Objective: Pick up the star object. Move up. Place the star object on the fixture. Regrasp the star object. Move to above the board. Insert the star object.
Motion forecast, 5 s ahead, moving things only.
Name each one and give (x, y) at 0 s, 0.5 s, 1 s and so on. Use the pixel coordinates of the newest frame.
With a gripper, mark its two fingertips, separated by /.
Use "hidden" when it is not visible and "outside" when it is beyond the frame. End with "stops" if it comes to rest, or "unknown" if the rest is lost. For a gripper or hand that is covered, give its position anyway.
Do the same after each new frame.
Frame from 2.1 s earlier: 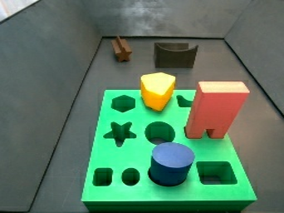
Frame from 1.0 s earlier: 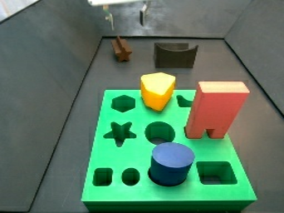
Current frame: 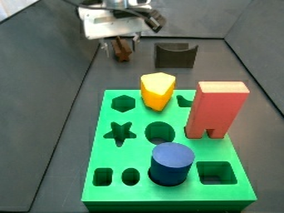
brown star peg: (122, 49) (119, 49) (119, 48) (119, 46) (119, 37) (118, 24) (117, 9) (120, 1) (132, 1) (144, 1) (156, 2)
gripper: (134, 52)/(110, 57) (127, 54)/(117, 57) (126, 54)/(116, 56) (128, 53)/(117, 55) (127, 40)/(116, 42) (127, 29)/(115, 31) (126, 13)/(114, 15) (129, 1)/(116, 2) outside outside (165, 2)/(150, 2)

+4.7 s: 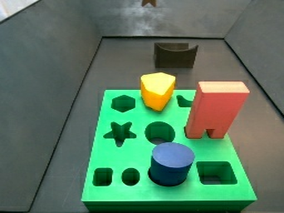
brown star peg: (149, 0) (161, 4) (170, 6) (174, 12) (176, 22) (176, 40) (176, 43) stops
gripper: outside (169, 5)/(155, 5) (179, 5)/(165, 6) (188, 6)/(174, 6) (186, 23)/(173, 24) (184, 44)/(172, 44) (184, 45)/(172, 45) (194, 39)/(166, 39) (199, 16)/(169, 16) (205, 1)/outside (204, 2)/outside

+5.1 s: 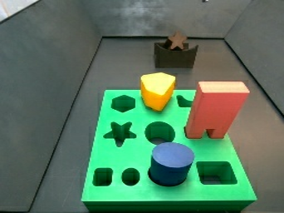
brown star peg: (175, 44) (175, 44) (175, 44) (175, 44) (175, 44) (175, 44) (175, 44) (175, 44) hidden (177, 38) (179, 20)
gripper: (204, 2)/outside (202, 2)/outside outside outside outside (195, 3)/(165, 1) (190, 24)/(162, 24) (187, 43)/(161, 43) (187, 47)/(162, 48) (182, 45)/(170, 45) (186, 27)/(173, 27)

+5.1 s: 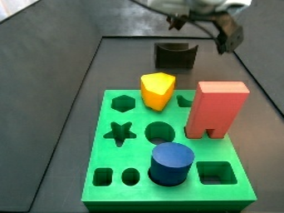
brown star peg: (180, 16) (180, 1) hidden hidden hidden hidden (134, 4) (132, 14) (129, 25) (125, 38) (120, 56)
gripper: (187, 22)/(174, 21) outside outside outside outside outside outside outside (145, 9)/(116, 7) (137, 33)/(109, 30) (132, 58)/(107, 52)

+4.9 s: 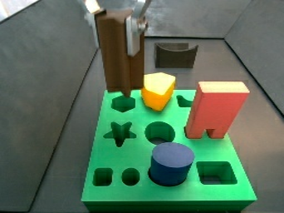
brown star peg: (121, 52) (117, 74) (116, 88) (116, 97) (115, 106) (116, 110) (117, 109) (118, 109) (116, 114) (114, 119) (112, 123)
gripper: (134, 52)/(108, 48) (127, 78)/(105, 70) (122, 95)/(102, 86) (120, 102)/(100, 92) (120, 109)/(101, 100) (123, 116)/(103, 106) (132, 114)/(111, 104) (128, 113)/(108, 103) (122, 115)/(103, 105) (119, 126)/(100, 115) (123, 134)/(107, 122)

